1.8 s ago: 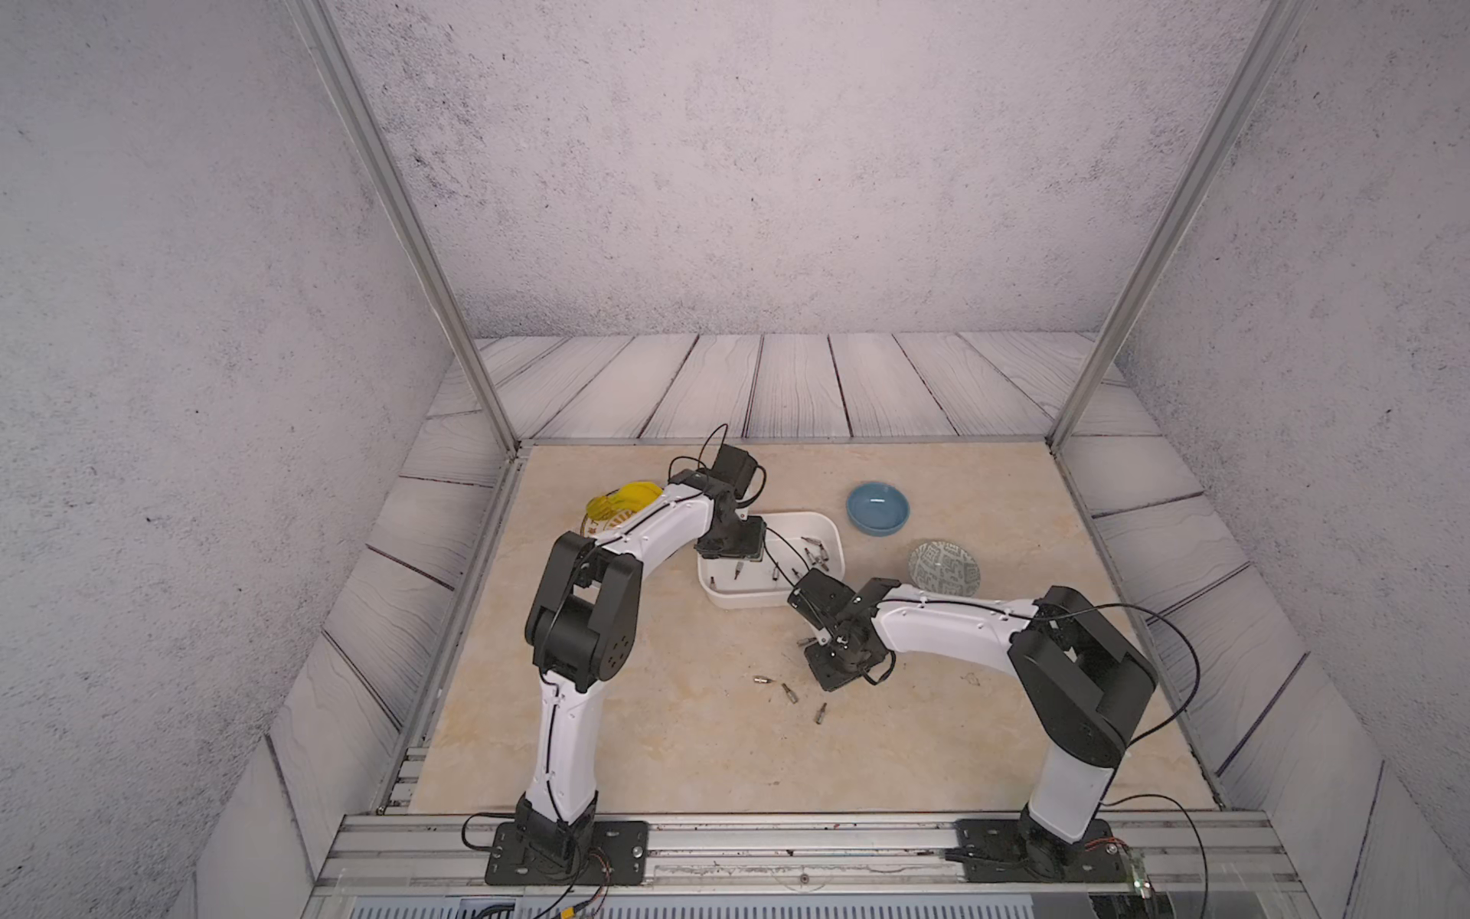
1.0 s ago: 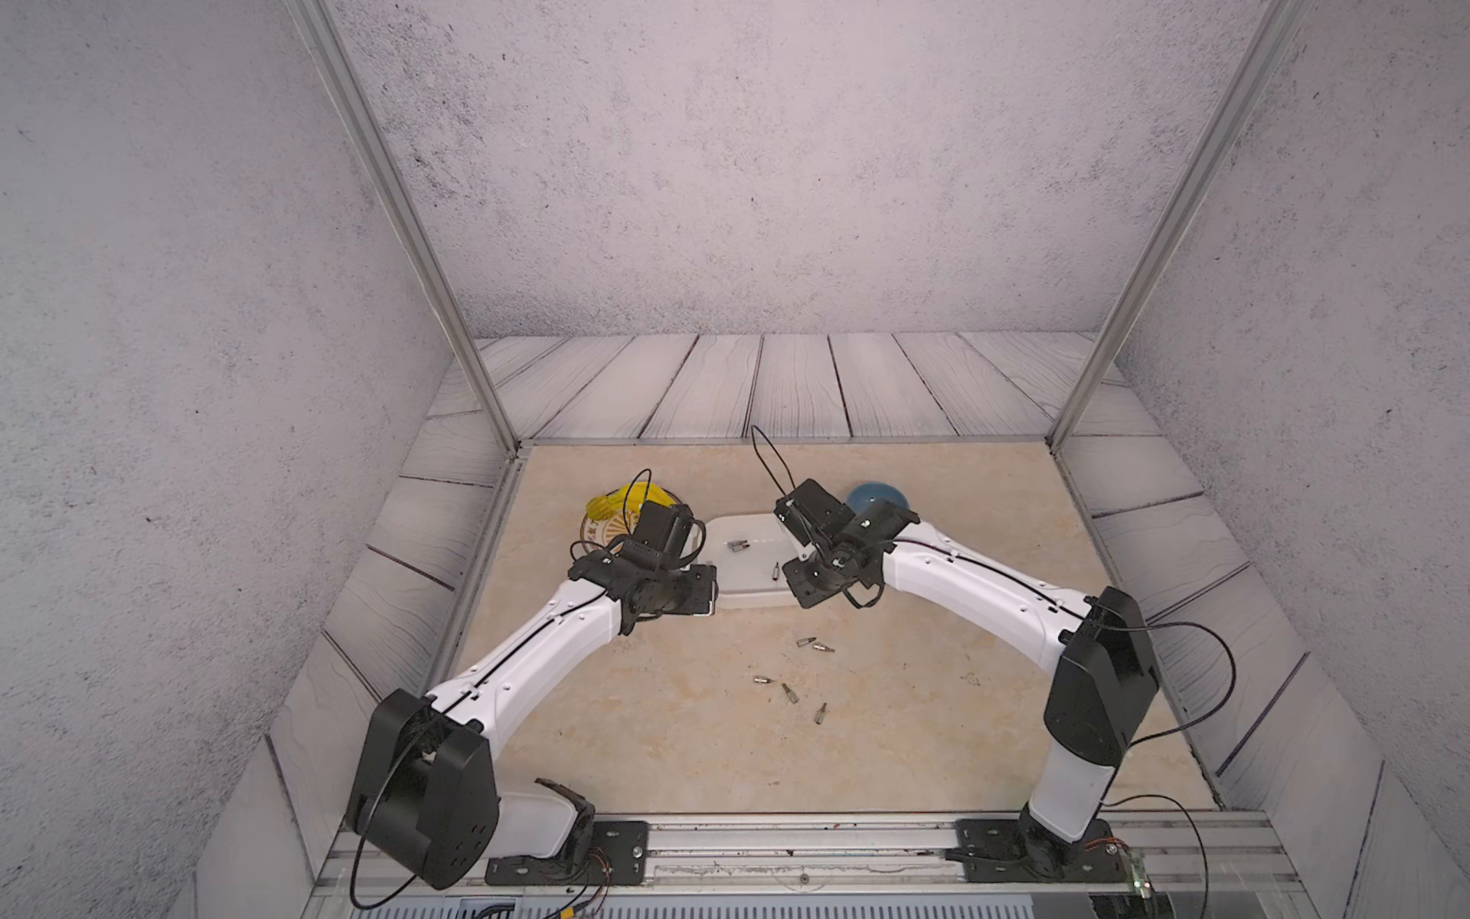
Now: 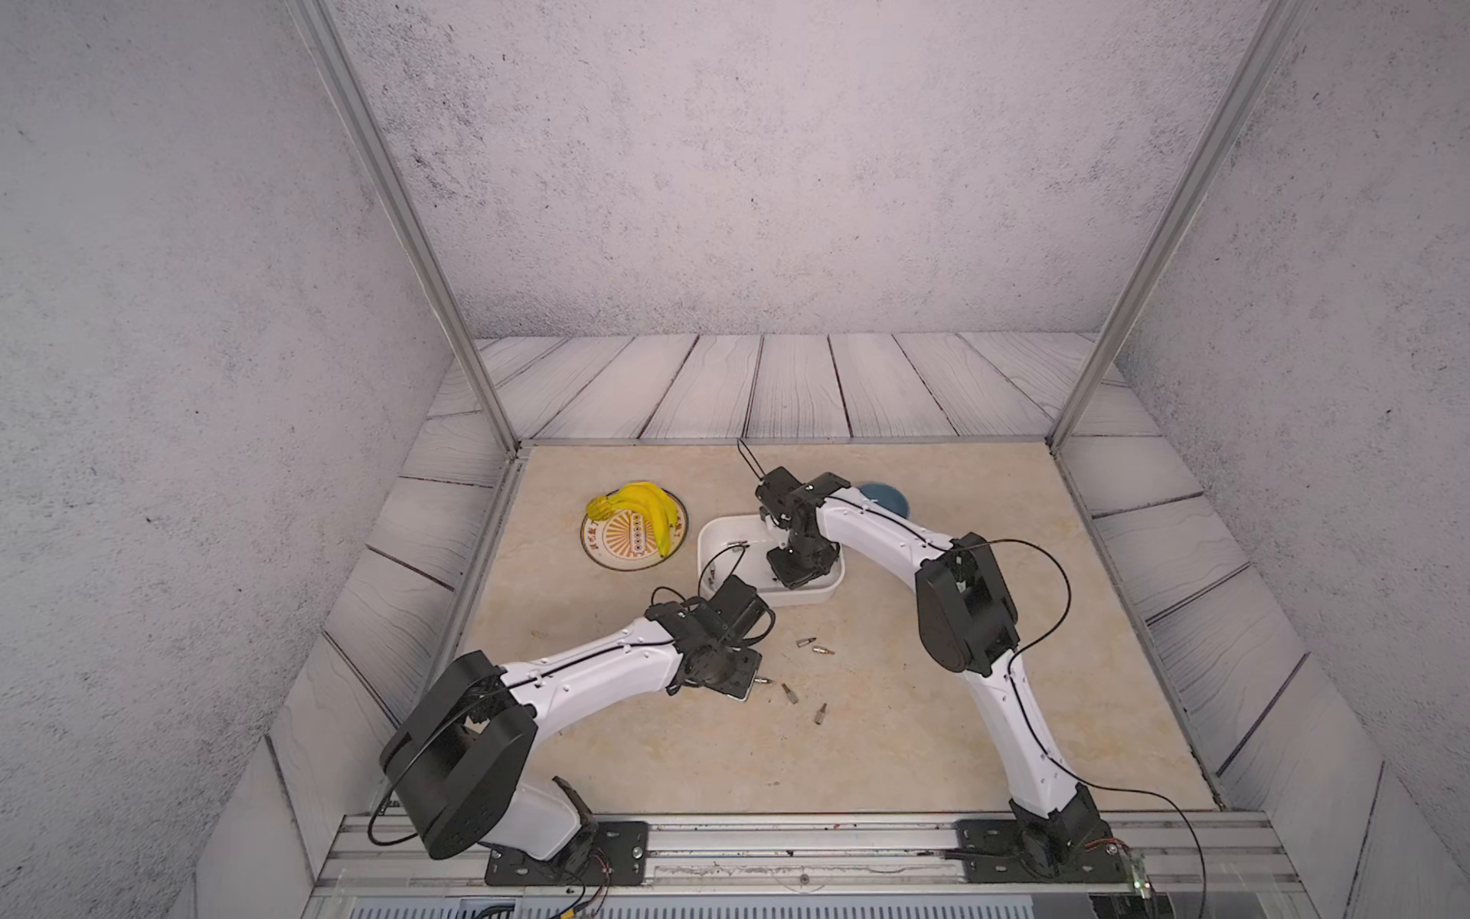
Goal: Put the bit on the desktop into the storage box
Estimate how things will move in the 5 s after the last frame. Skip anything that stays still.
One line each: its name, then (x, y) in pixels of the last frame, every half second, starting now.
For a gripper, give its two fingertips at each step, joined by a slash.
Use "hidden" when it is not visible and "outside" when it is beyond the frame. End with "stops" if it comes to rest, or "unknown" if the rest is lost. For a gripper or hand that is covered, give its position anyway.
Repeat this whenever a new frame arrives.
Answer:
robot's left gripper: (716, 666)/(748, 677) (728, 665)/(757, 680) (738, 674)/(764, 690) (748, 666)/(769, 680) (756, 674)/(764, 679) (754, 666)/(758, 669) (749, 544)/(753, 546) (750, 570)/(754, 572) (751, 581)/(755, 582) (743, 574)/(768, 583) (725, 528)/(765, 540)
robot's right gripper: (793, 583)/(799, 580) (795, 560)/(813, 552) (863, 499)/(886, 495) (867, 503)/(891, 498) (874, 516)/(897, 511) (887, 587)/(911, 582) (892, 647)/(916, 643) (863, 683)/(888, 677) (837, 707)/(860, 699) (815, 708)/(837, 699) (809, 706)/(831, 697)

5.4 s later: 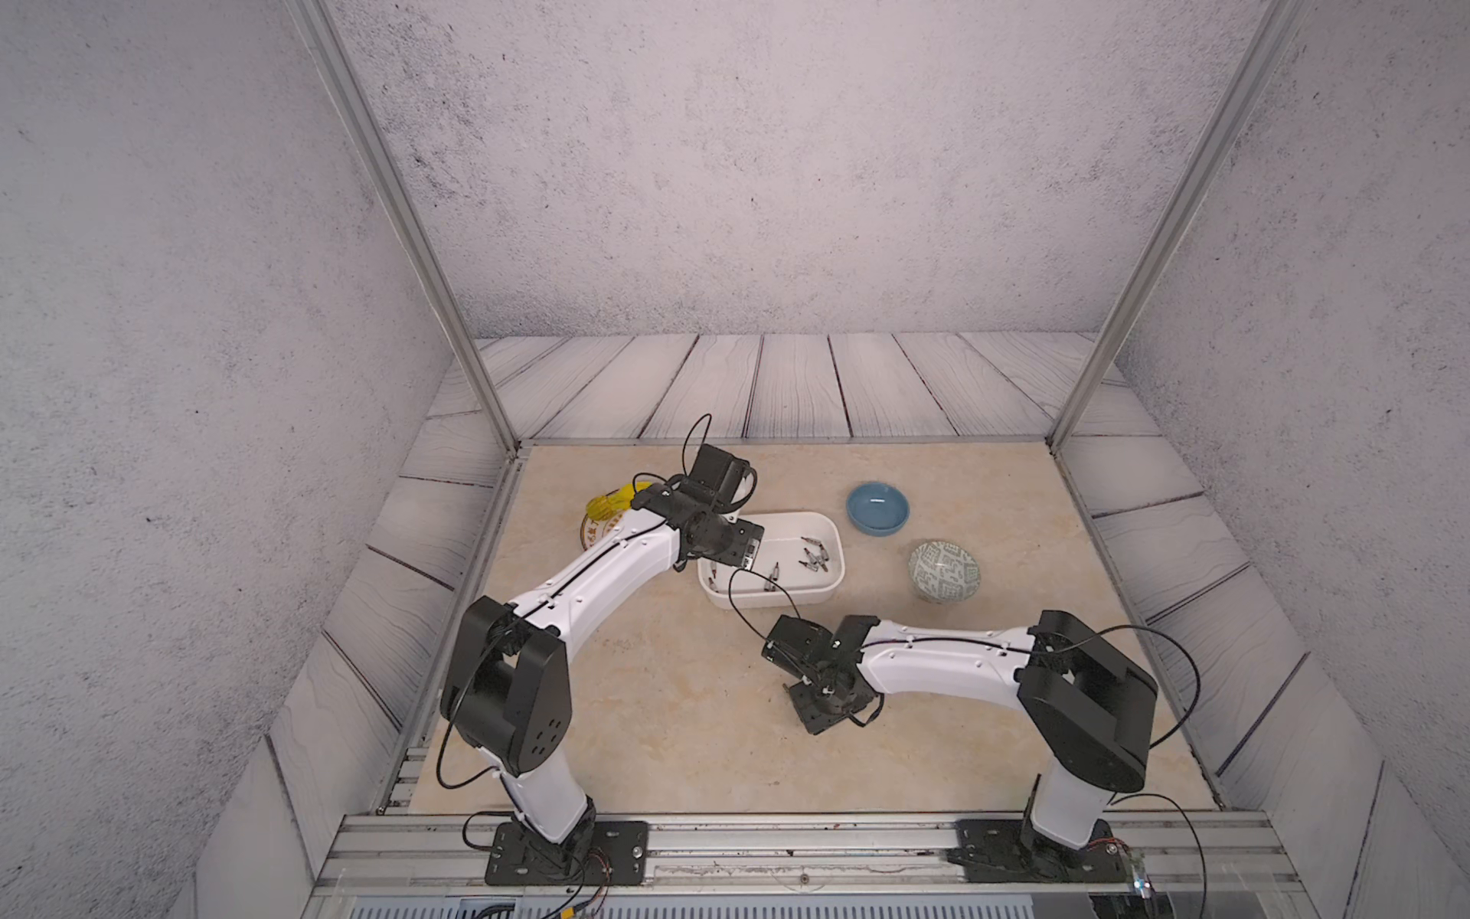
robot's left gripper: (710, 536)/(751, 549) (697, 550)/(740, 562) (682, 585)/(727, 596) (676, 655)/(720, 665) (685, 689)/(728, 698) (692, 690)/(735, 700) (740, 678)/(781, 690) (764, 673)/(805, 684) (763, 684)/(802, 696) (768, 691)/(789, 698) (775, 695)/(780, 697)
robot's right gripper: (813, 715)/(835, 704) (816, 719)/(834, 710) (816, 719)/(821, 717) (825, 597)/(829, 595) (793, 564)/(794, 564) (788, 584)/(789, 584) (784, 564)/(801, 560) (827, 552)/(845, 547) (835, 547)/(853, 542) (842, 555)/(860, 551) (867, 584)/(886, 579)

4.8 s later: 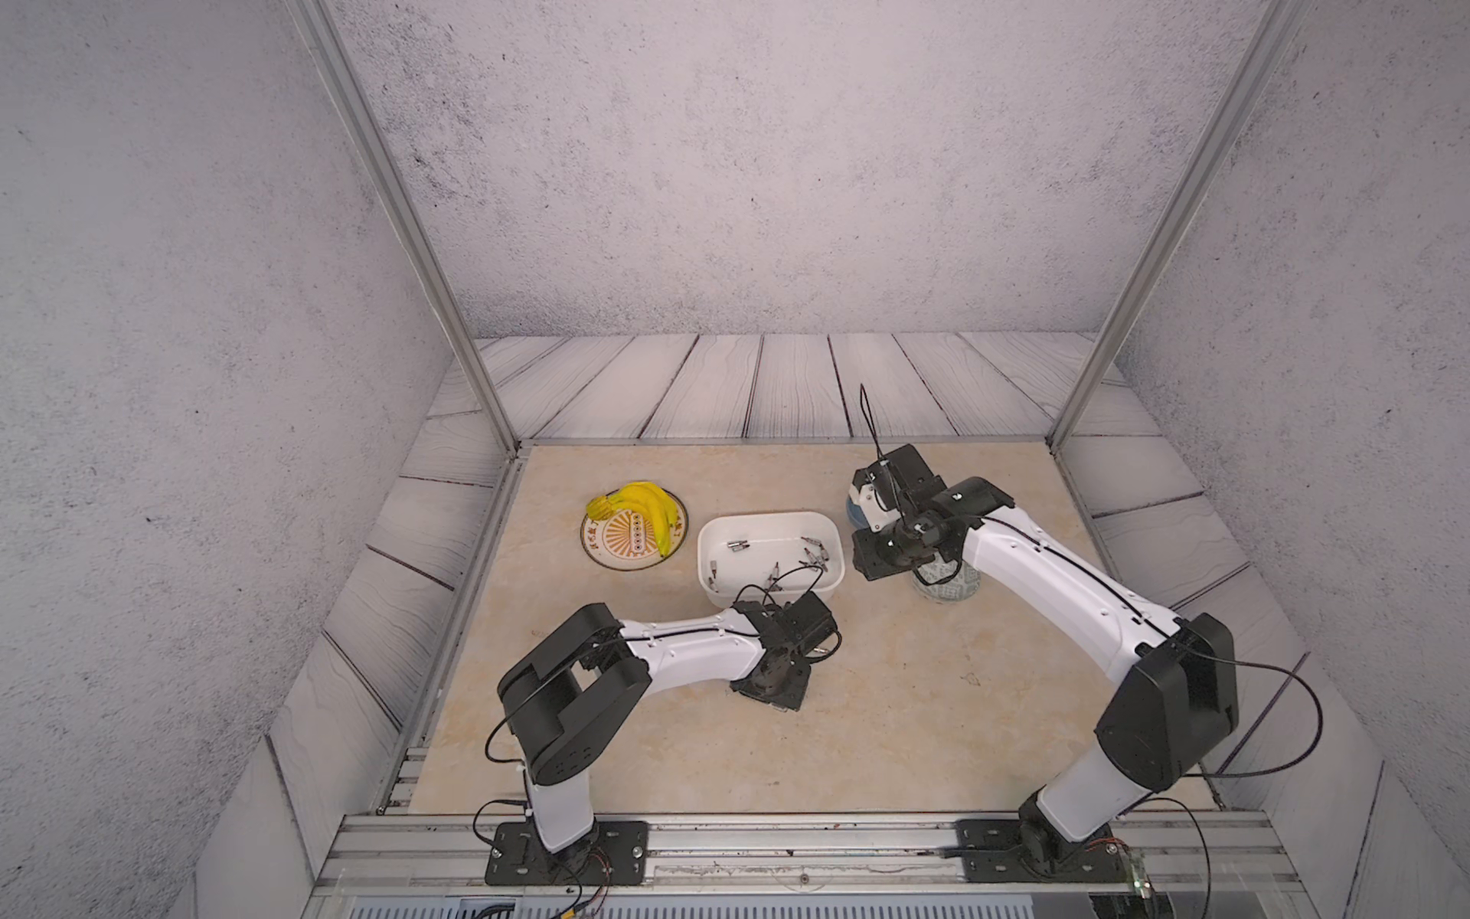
robot's left gripper: (772, 694)/(782, 698) (770, 694)/(776, 696) (754, 550)/(760, 552) (760, 571)/(764, 572) (759, 567)/(763, 568) (760, 566)/(770, 567) (752, 553)/(781, 555) (715, 529)/(750, 531) (694, 564)/(731, 566) (688, 601)/(724, 601) (692, 632)/(729, 638)
robot's right gripper: (856, 564)/(875, 560) (879, 632)/(898, 628) (869, 645)/(889, 641) (838, 676)/(856, 667) (821, 671)/(838, 660) (818, 665)/(835, 652) (812, 650)/(827, 637) (815, 658)/(827, 646) (816, 657)/(823, 650) (820, 659)/(823, 656) (814, 580)/(818, 578)

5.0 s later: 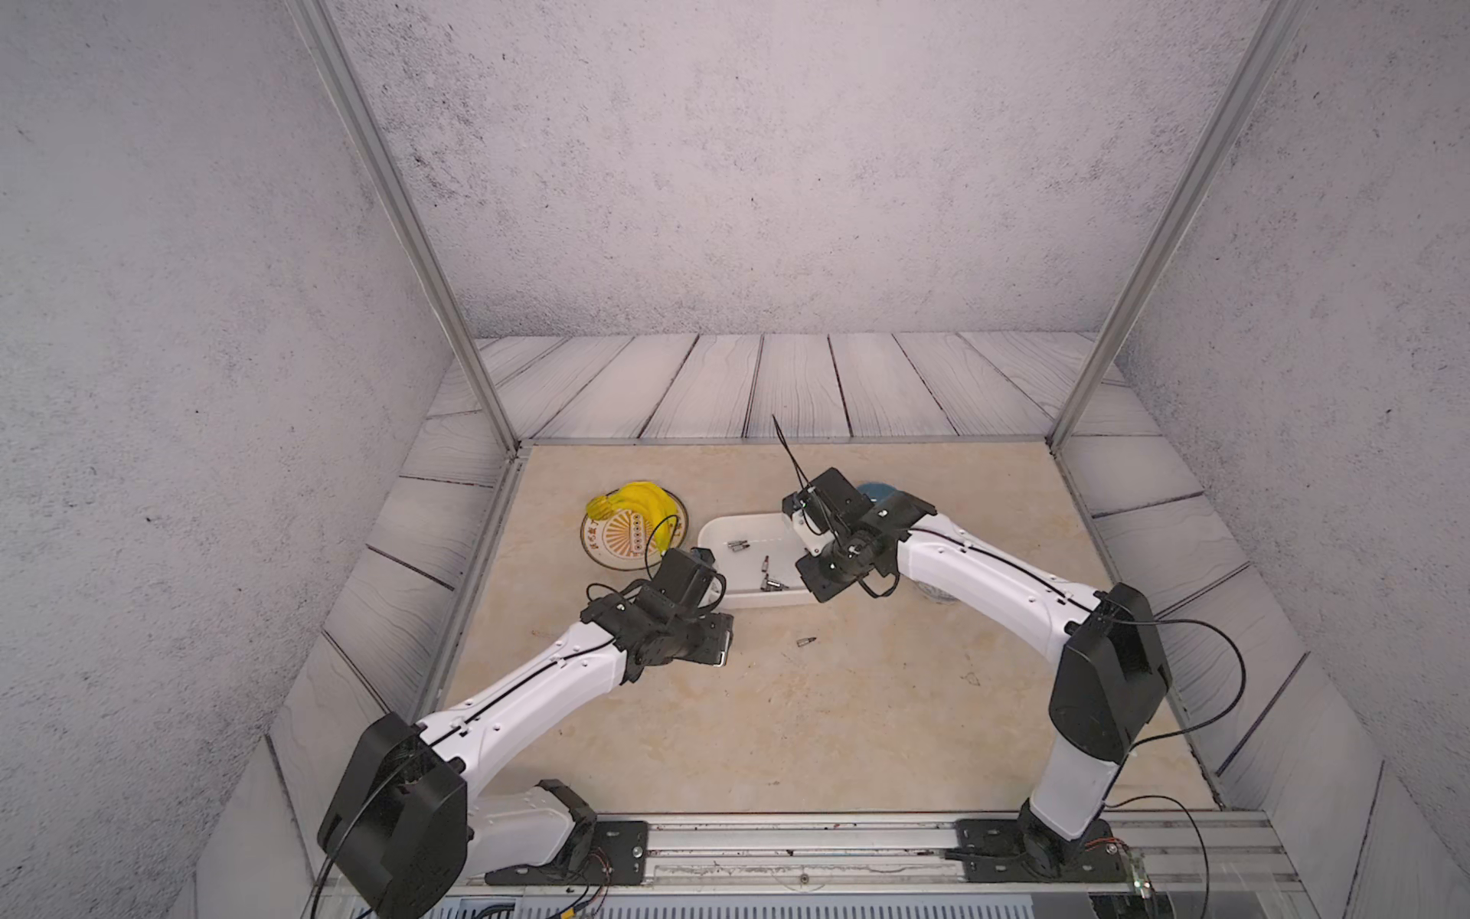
robot's left gripper: (692, 632)/(729, 638) (690, 657)/(727, 664) (694, 660)/(731, 667) (693, 660)/(730, 667) (696, 663)/(733, 670) (716, 653)/(752, 664) (779, 629)/(810, 649) (793, 639)/(816, 658) (796, 633)/(818, 652) (796, 635)/(815, 652) (804, 640)/(808, 645)
robot's right gripper: (814, 580)/(818, 578) (783, 558)/(787, 555) (777, 566)/(781, 565) (777, 574)/(781, 572) (772, 575)/(785, 569) (775, 556)/(797, 546) (871, 524)/(900, 518) (879, 529)/(910, 523) stops

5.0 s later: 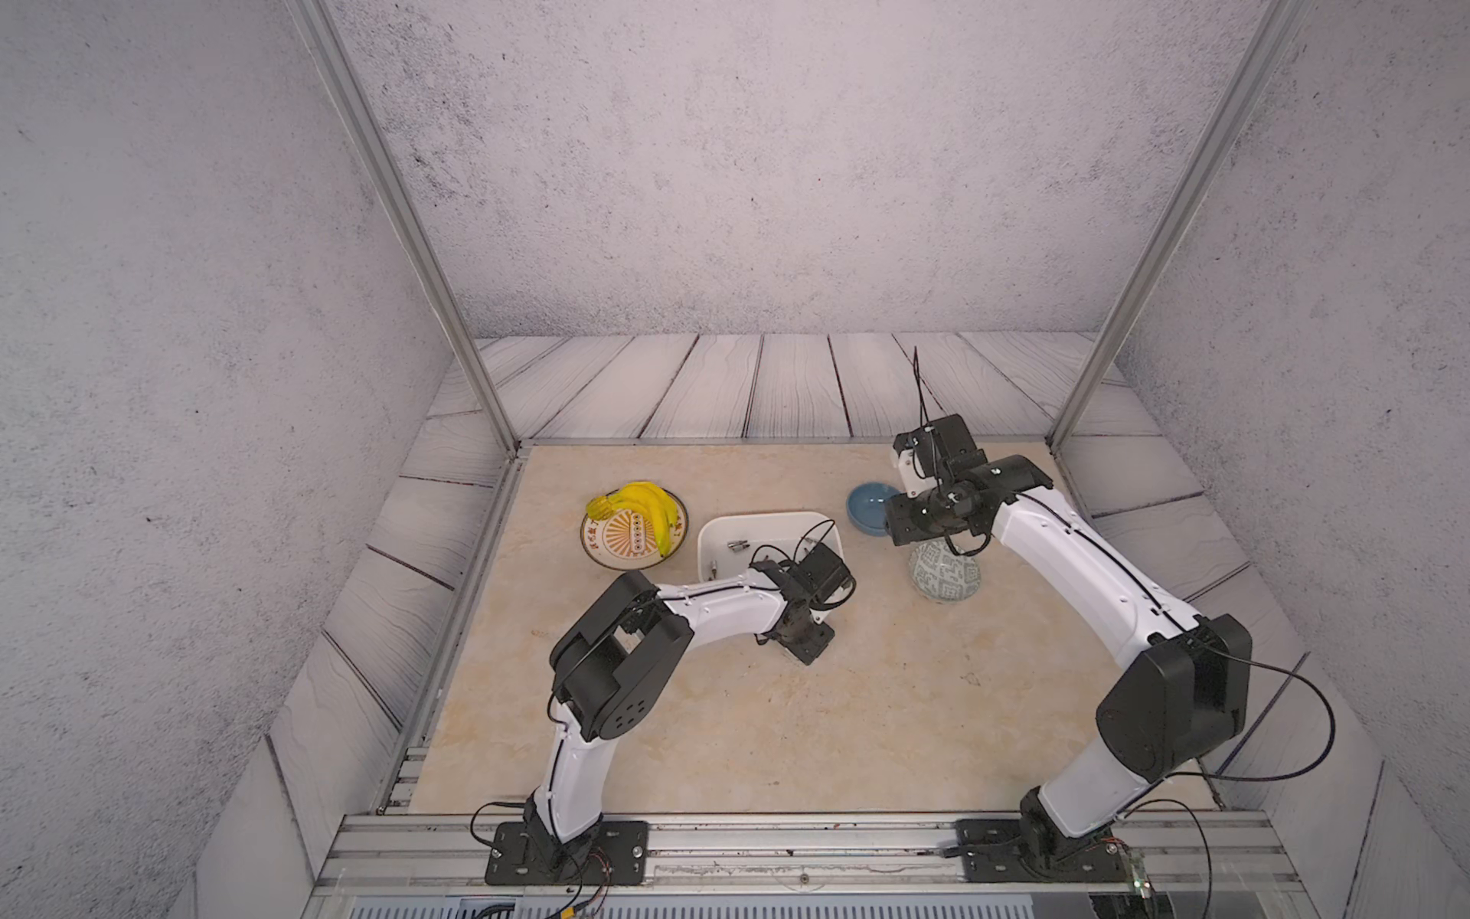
robot's left gripper: (803, 640)/(809, 645) (799, 644)/(803, 647) (791, 565)/(796, 568) (775, 558)/(779, 560) (776, 568)/(780, 570) (770, 564)/(786, 570) (730, 519)/(779, 536) (580, 556)/(638, 552) (545, 590)/(603, 582) (557, 566)/(613, 560) (555, 569)/(611, 562)
robot's right gripper: (887, 527)/(918, 521) (888, 535)/(918, 530) (892, 551)/(923, 547) (896, 557)/(927, 553) (897, 568)/(928, 564) (897, 568)/(928, 564) (897, 566)/(931, 562) (921, 568)/(970, 565) (962, 553)/(1024, 557) (982, 569)/(1043, 580) (970, 555)/(1031, 564)

